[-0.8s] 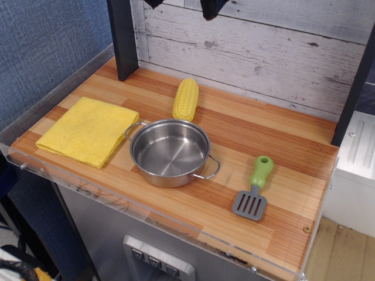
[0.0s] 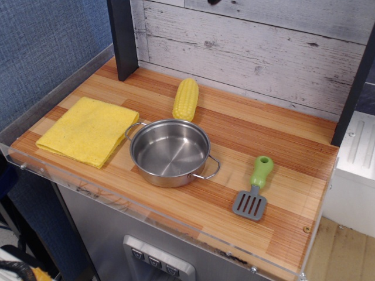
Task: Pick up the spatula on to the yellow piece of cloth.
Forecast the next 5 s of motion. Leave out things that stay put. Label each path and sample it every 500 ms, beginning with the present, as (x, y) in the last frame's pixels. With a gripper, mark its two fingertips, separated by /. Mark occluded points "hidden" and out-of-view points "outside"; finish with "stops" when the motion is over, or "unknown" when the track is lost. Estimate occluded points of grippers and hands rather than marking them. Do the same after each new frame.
spatula with green handle: (254, 188) (254, 188) (254, 188) (254, 188) (254, 188) (255, 189) (258, 193) (259, 195) (257, 178) (243, 147) (214, 106)
black robot gripper: (164, 0)/(213, 5) (165, 31)/(213, 35) (187, 80)/(233, 87) (215, 119)/(261, 127) (239, 146)/(284, 155) (252, 167)/(296, 180) (255, 181)/(285, 191) (255, 186)/(278, 193) (253, 169)/(276, 177) (240, 138)/(263, 145) (210, 98)/(233, 102)

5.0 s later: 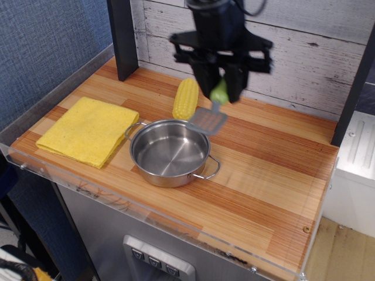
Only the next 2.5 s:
spatula with green handle: (214, 106) (173, 80) (138, 63) (119, 67) (123, 91) (129, 104)
black robot gripper: (210, 98)/(233, 102) (168, 73)/(190, 76) (132, 59)/(153, 59) (112, 64)/(132, 63) (116, 88)/(134, 87) (123, 102)/(139, 101)

